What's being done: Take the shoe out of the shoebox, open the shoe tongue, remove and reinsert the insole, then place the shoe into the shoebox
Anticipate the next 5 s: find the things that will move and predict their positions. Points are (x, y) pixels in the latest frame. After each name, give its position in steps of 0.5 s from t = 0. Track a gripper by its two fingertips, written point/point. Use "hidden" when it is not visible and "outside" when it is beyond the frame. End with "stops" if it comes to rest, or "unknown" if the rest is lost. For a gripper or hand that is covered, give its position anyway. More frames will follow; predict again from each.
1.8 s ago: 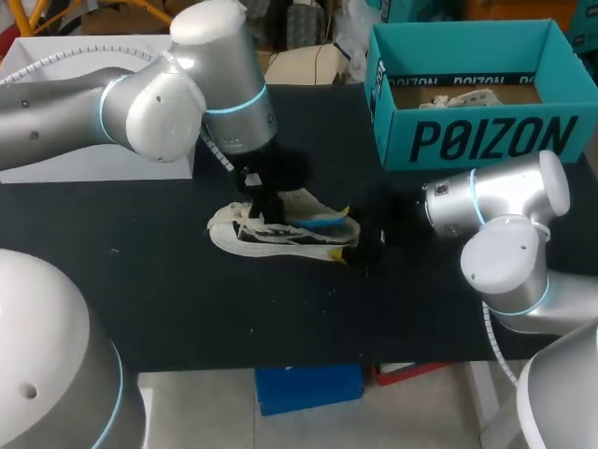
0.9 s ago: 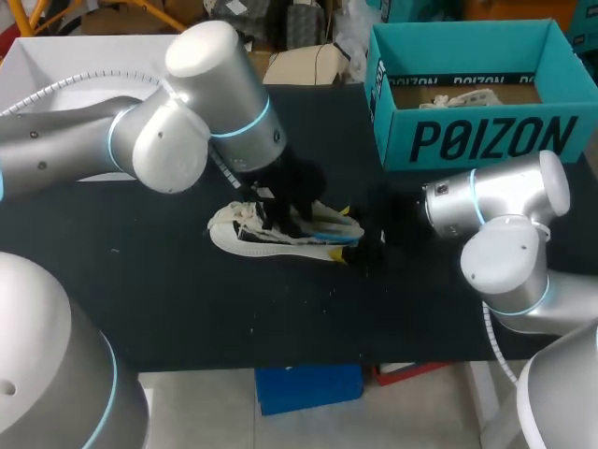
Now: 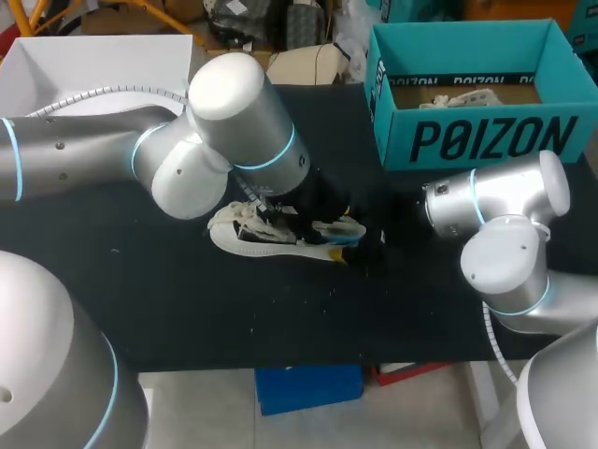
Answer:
blue and white insole: (296, 235) (299, 235) (305, 234) (324, 226) (340, 218) (346, 207) (333, 195) (338, 190) (342, 183) (337, 148) (337, 124)
robot's left gripper: (328, 228)/(323, 245) (337, 231)/(333, 249) (336, 241)/(335, 243) (338, 247)/(337, 250) (362, 208)/(361, 210) (354, 202)/(353, 204) (328, 176)/(327, 178) (325, 166)/(324, 167) (330, 150)/(329, 151) (322, 118)/(321, 119) (319, 65)/(318, 67)

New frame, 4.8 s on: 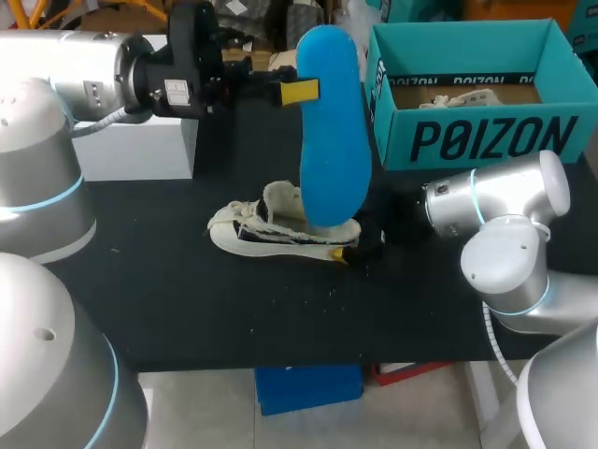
blue and white insole: (335, 127) (340, 120) (345, 113) (350, 107) stops
robot's left gripper: (318, 85)/(317, 86) (324, 51)/(323, 52) (332, 53)/(331, 53) stops
robot's right gripper: (328, 254)/(335, 224) (328, 254)/(335, 224) (328, 254)/(335, 224) (339, 258)/(343, 222) (362, 248)/(362, 212) (358, 240)/(355, 201) (358, 236)/(353, 199) (349, 244)/(345, 207) (340, 247)/(337, 211) (335, 248)/(332, 212) (329, 248)/(327, 212)

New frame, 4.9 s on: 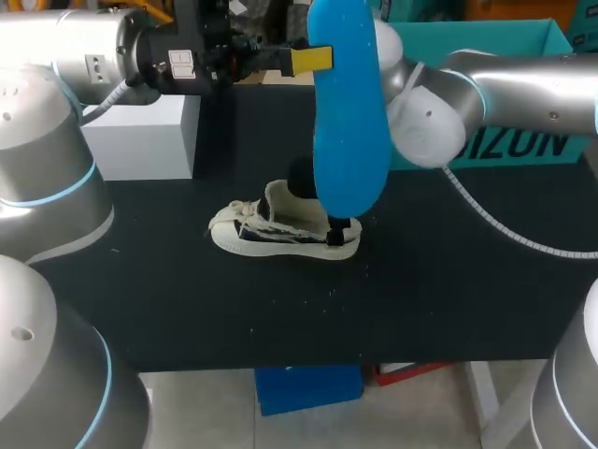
robot's right gripper: (329, 247)/(327, 212) (325, 239)/(326, 201) (324, 233)/(325, 193) (325, 237)/(326, 197) (340, 243)/(344, 204) (334, 250)/(340, 212) (334, 255)/(341, 218) (346, 252)/(350, 214) (356, 236)/(351, 199) (345, 215)/(339, 191) (330, 218)/(324, 190)

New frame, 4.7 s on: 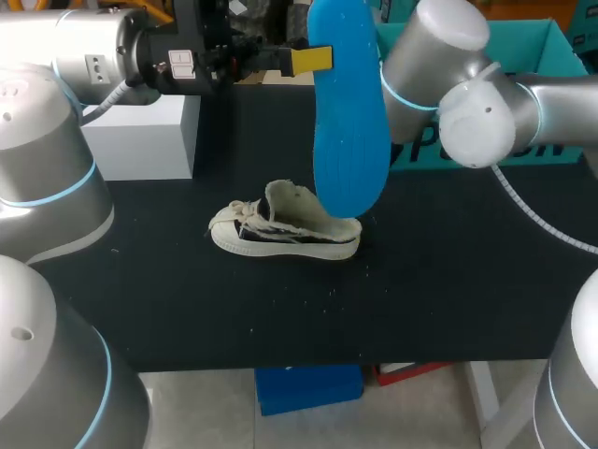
canvas sneaker: (285, 227) (285, 227) (285, 227) (286, 226) (286, 224) (288, 221) (294, 213) (298, 198) (302, 184) (307, 188) (314, 192)
robot's right gripper: (339, 216)/(333, 191) (324, 219)/(320, 191) (307, 224)/(305, 198) (304, 218)/(303, 199) (302, 208)/(302, 208) (302, 208)/(302, 208) (309, 193)/(309, 192) (311, 176)/(311, 176) (318, 177)/(319, 177) (325, 187)/(325, 187) (334, 196)/(335, 196)

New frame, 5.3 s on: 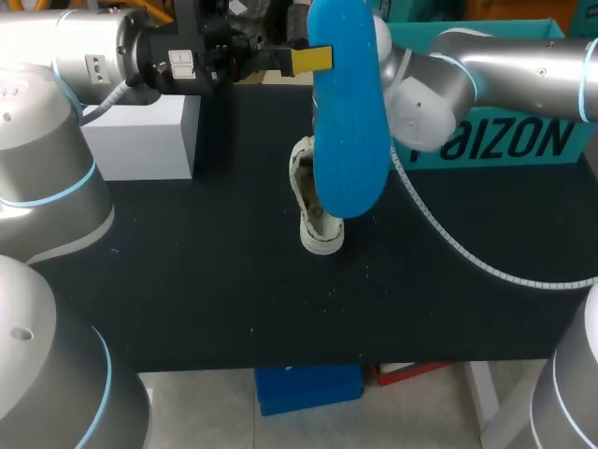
blue and white insole: (350, 107) (350, 107) (350, 107) (350, 107) (350, 107) (350, 107) (347, 105) (343, 102) (331, 136) (322, 162) (318, 176)
robot's left gripper: (331, 54)/(330, 54) (331, 54)/(330, 54) (331, 54)/(330, 54) (331, 54)/(330, 54) (331, 54)/(330, 54) (331, 54)/(330, 54) (334, 58)/(333, 59) (336, 79)/(336, 81) (334, 120)/(334, 123) (313, 166)/(313, 169) (313, 177)/(313, 180)
robot's right gripper: (329, 196)/(341, 197) (312, 181)/(352, 192) (321, 177)/(357, 195) (325, 163)/(354, 190) (334, 155)/(353, 185) (343, 147)/(353, 178) (346, 140)/(353, 172) stops

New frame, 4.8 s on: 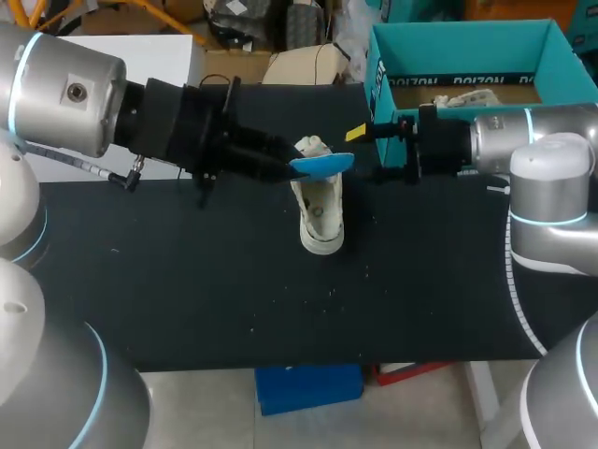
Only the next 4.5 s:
blue and white insole: (320, 168) (314, 188) (310, 191) (304, 201) (303, 205) (299, 205) (299, 195) (304, 175) (306, 169) (306, 168)
robot's left gripper: (310, 166)/(309, 169) (307, 191)/(306, 193) (297, 201)/(297, 203) (291, 217)/(291, 220) (291, 219)/(290, 222) (287, 232)/(287, 234) (285, 226)/(284, 227) (294, 205)/(294, 206) (295, 200)/(295, 201) (295, 200)/(295, 201)
robot's right gripper: (345, 140)/(352, 172) (346, 139)/(353, 171) (345, 140)/(352, 172) (346, 140)/(353, 171) (346, 140)/(353, 171) (346, 140)/(353, 171) (345, 140)/(352, 171) (345, 140)/(352, 171) (345, 138)/(351, 170) (322, 142)/(327, 163)

